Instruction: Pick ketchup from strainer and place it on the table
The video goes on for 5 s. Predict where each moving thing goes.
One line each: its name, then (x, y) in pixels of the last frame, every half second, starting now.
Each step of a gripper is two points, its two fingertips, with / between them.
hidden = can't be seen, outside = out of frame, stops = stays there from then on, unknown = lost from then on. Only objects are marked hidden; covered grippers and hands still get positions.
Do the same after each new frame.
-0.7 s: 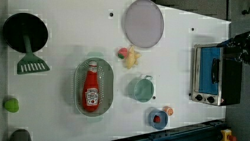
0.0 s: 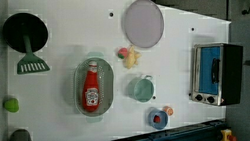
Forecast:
red ketchup bottle: (91, 89) (91, 89) (91, 89) (91, 89) (91, 89) (91, 89) (91, 87) (96, 87) (107, 90) (134, 73) (161, 56)
robot gripper: outside outside outside (120, 103)/(121, 116) (107, 100)/(107, 111) (94, 96)/(94, 107) (90, 94)/(90, 103) (94, 95)/(93, 102) (104, 98)/(103, 106) (132, 79)/(131, 88) (159, 60)/(158, 70)

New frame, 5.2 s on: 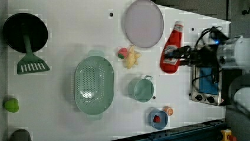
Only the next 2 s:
red ketchup bottle: (172, 50) (187, 56) (191, 62) (177, 67) (170, 69)
robot gripper: (170, 53)/(170, 62) (186, 58)/(186, 66) (191, 62)/(190, 71) (177, 66)/(178, 75) (170, 68)/(172, 77)

